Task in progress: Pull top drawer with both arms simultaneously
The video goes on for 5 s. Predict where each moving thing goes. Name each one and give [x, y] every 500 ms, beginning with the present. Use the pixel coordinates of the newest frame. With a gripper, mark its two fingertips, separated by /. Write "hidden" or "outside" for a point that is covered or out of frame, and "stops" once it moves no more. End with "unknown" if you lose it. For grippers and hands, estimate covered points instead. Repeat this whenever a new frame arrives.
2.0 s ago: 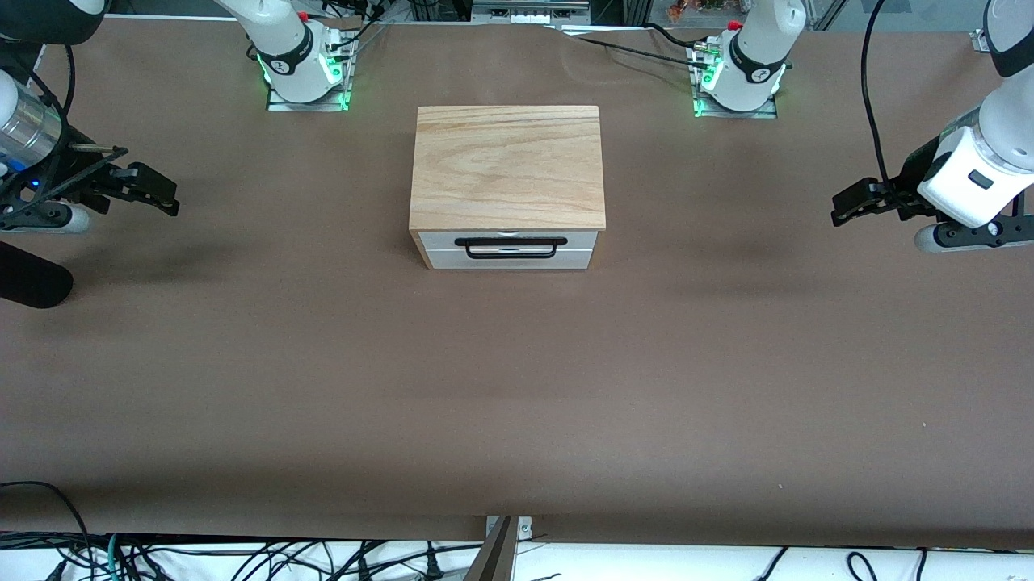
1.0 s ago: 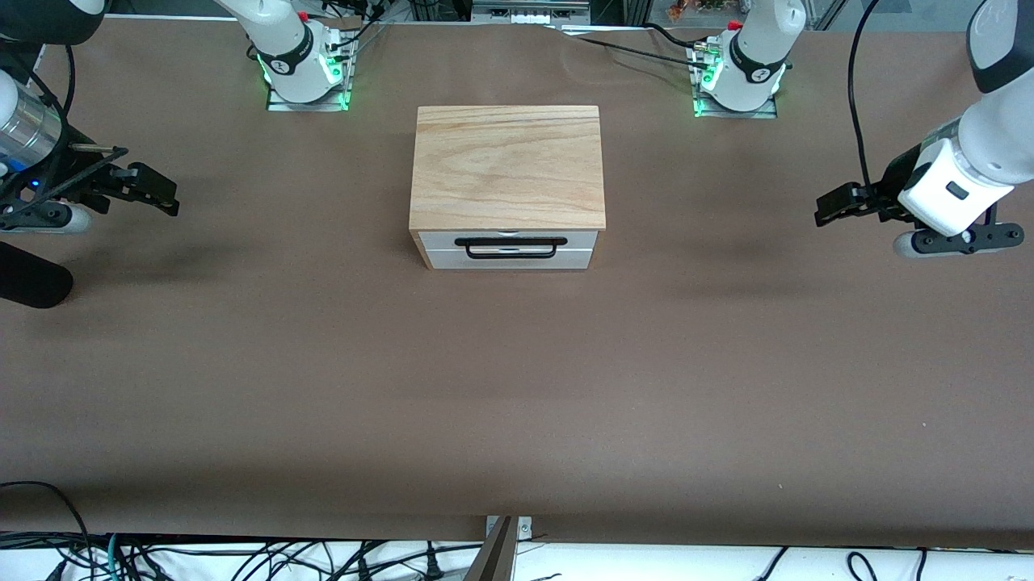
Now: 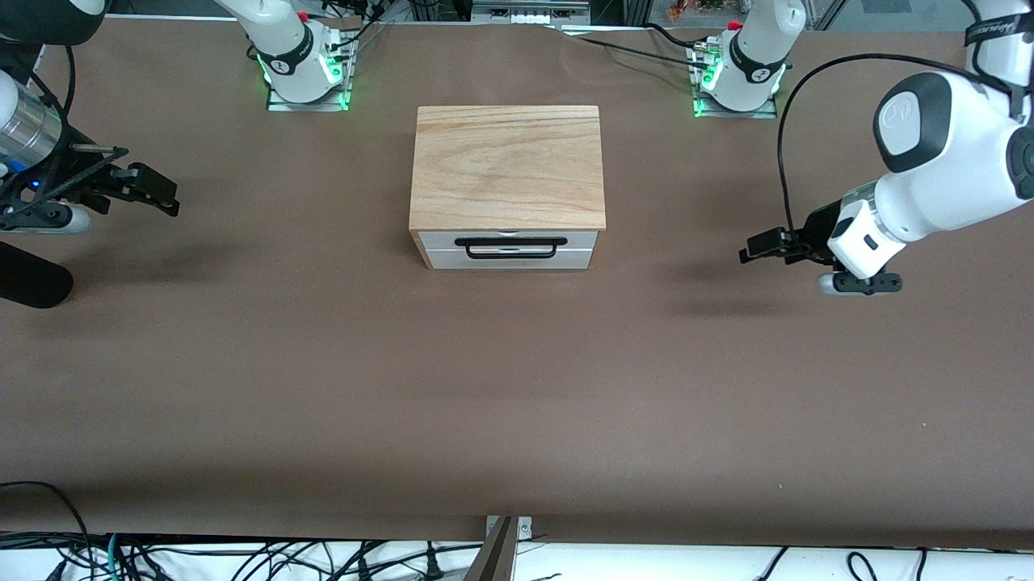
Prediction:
robot's left gripper: [743, 257]/[785, 258] [696, 249]/[724, 261] [669, 253]/[682, 270] [621, 262]/[622, 276] [579, 258]/[575, 271] [552, 248]/[551, 257] [549, 246]/[549, 257] [548, 252]/[548, 256] stops
robot's right gripper: [110, 209]/[173, 211] [142, 214]/[200, 215] [251, 216]/[290, 212] [355, 248]/[369, 234] [431, 281]/[425, 265] [470, 274]/[466, 255] [483, 262]/[479, 245] [487, 249]/[486, 245] stops

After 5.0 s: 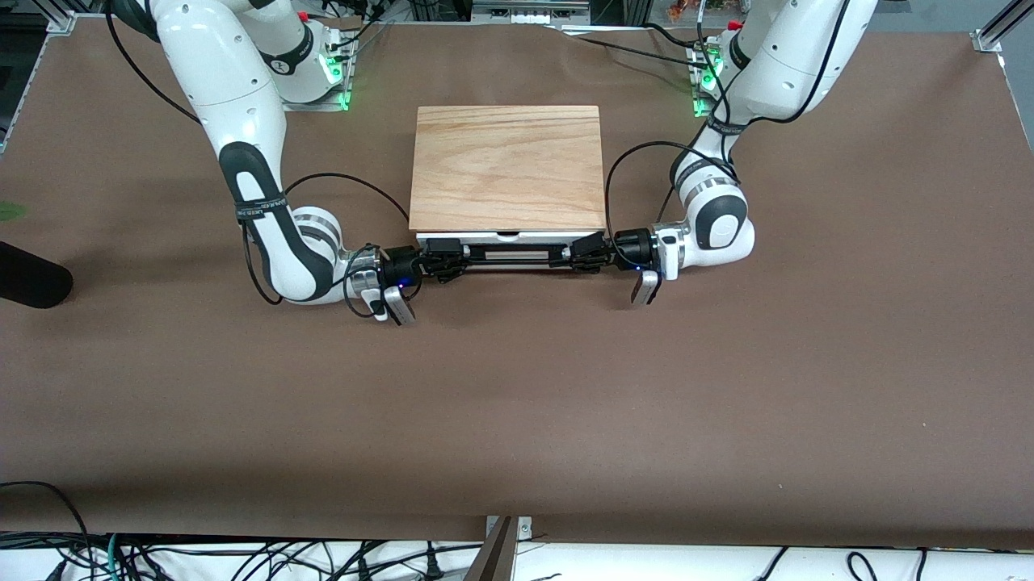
wooden drawer with white front and black handle: [509, 194] [509, 206] [509, 217] [509, 229] [509, 241] [509, 251] [509, 258] stops
robot's left gripper: [548, 258]/[548, 262] [549, 272]/[549, 276] [550, 283]/[550, 287] [551, 295]/[551, 299] [552, 307]/[551, 310] [553, 317]/[553, 320] [554, 326]/[554, 328] [554, 327]/[554, 330] [588, 349]/[588, 352] [610, 350]/[607, 359] [638, 347]/[640, 353]
robot's right gripper: [487, 255]/[486, 251] [487, 269]/[487, 265] [487, 280]/[487, 277] [488, 291]/[487, 288] [488, 303]/[488, 300] [489, 314]/[488, 311] [489, 322]/[489, 320] [489, 324]/[489, 322] [427, 355]/[418, 341] [380, 335]/[380, 324] [288, 299]/[321, 283]

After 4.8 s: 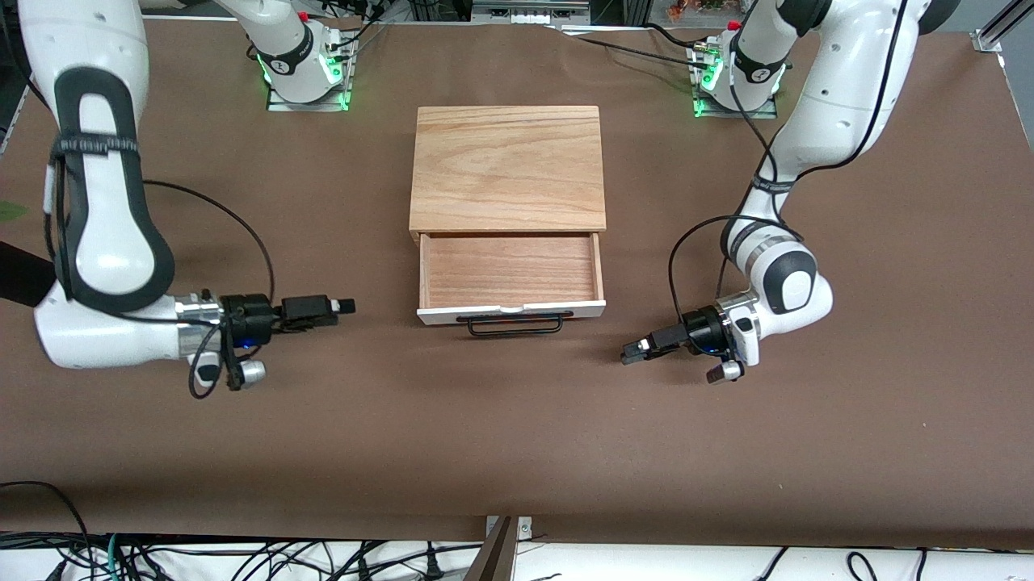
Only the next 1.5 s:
robot's left gripper: [624, 353]/[621, 360] [657, 326]/[668, 333] [717, 278]/[744, 288] [769, 228]/[814, 241]
robot's right gripper: [336, 316]/[353, 304] [228, 276]/[274, 259] [115, 252]/[176, 246] [89, 234]/[152, 229]

